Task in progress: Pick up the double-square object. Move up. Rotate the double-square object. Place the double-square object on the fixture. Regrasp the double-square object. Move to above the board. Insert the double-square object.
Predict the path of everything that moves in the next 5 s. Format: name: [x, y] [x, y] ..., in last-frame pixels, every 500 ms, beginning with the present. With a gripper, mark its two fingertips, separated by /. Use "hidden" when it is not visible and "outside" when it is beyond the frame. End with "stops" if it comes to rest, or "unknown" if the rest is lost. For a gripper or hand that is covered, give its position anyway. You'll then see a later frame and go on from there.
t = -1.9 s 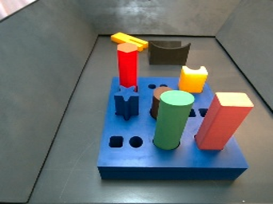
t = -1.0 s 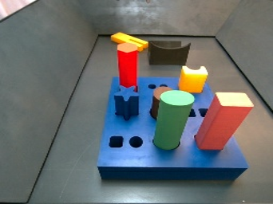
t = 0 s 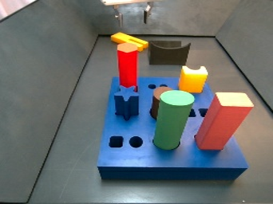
yellow two-pronged block: [129, 41] [129, 41] [129, 41] [129, 41] [130, 41] [130, 41] [130, 38] [128, 33] [120, 34] [115, 35] [115, 35]
gripper: [145, 24]/[123, 27] [141, 29]/[124, 34] [138, 37]/[125, 44] [138, 40]/[126, 47] [134, 42]/[129, 45] [133, 42]/[127, 45] [133, 40]/[127, 43] [132, 30]/[126, 32] [120, 36]/[113, 39] [119, 37]/[111, 40] [120, 38]/[110, 39]

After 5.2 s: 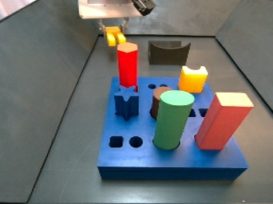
gripper: [120, 38]/[110, 39] [120, 39]/[110, 38] [119, 39]/[111, 37] [118, 40]/[112, 37] [117, 40]/[113, 36] [115, 40]/[115, 36] [113, 40]/[117, 36] [112, 40]/[118, 37] [110, 39]/[119, 37] stops

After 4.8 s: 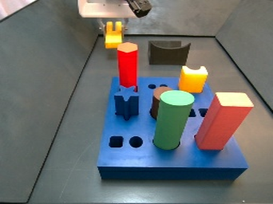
yellow two-pronged block: [114, 35] [114, 43] [114, 47] [114, 48] stops
gripper: [110, 38]/[120, 38] [110, 45]/[120, 45] [105, 50]/[127, 49] [103, 36]/[127, 36] [101, 22]/[126, 21] [102, 27]/[125, 24] [104, 29]/[122, 23] [108, 30]/[119, 22] [112, 30]/[115, 22] [116, 30]/[111, 22] [120, 29]/[107, 22]

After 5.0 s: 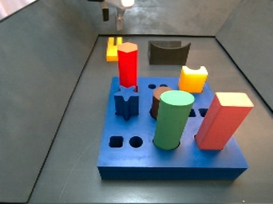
yellow two-pronged block: [114, 49] [114, 49] [114, 49] [114, 49] [114, 49] [114, 48] [114, 42] [113, 33] [112, 19] [116, 11] [124, 7]
gripper: [120, 29]/[107, 22] [123, 28]/[104, 23] [125, 27]/[102, 24] [125, 28]/[101, 27] [125, 40]/[102, 40] [126, 51]/[104, 50] [120, 49]/[111, 49] [120, 38]/[110, 37] [120, 24]/[109, 24] [118, 6]/[107, 6] outside

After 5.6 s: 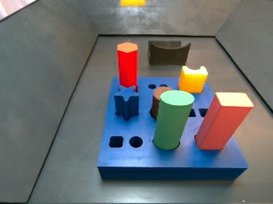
yellow two-pronged block: [133, 1] [147, 0] [158, 1] [169, 3] [172, 8] [171, 33] [171, 42] [170, 44] stops
gripper: outside/[125, 0] [153, 0]/[138, 0] [164, 5]/[151, 6] [177, 6]/[164, 6] [180, 13]/[167, 13] [177, 39]/[165, 38] [177, 47]/[165, 46] [184, 45]/[159, 44] [189, 24]/[162, 23] [197, 6]/[166, 4] outside

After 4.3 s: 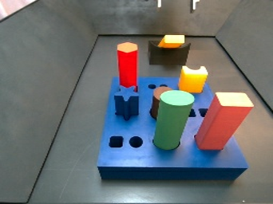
gripper: [192, 12]/[163, 11] outside outside outside outside outside outside stops

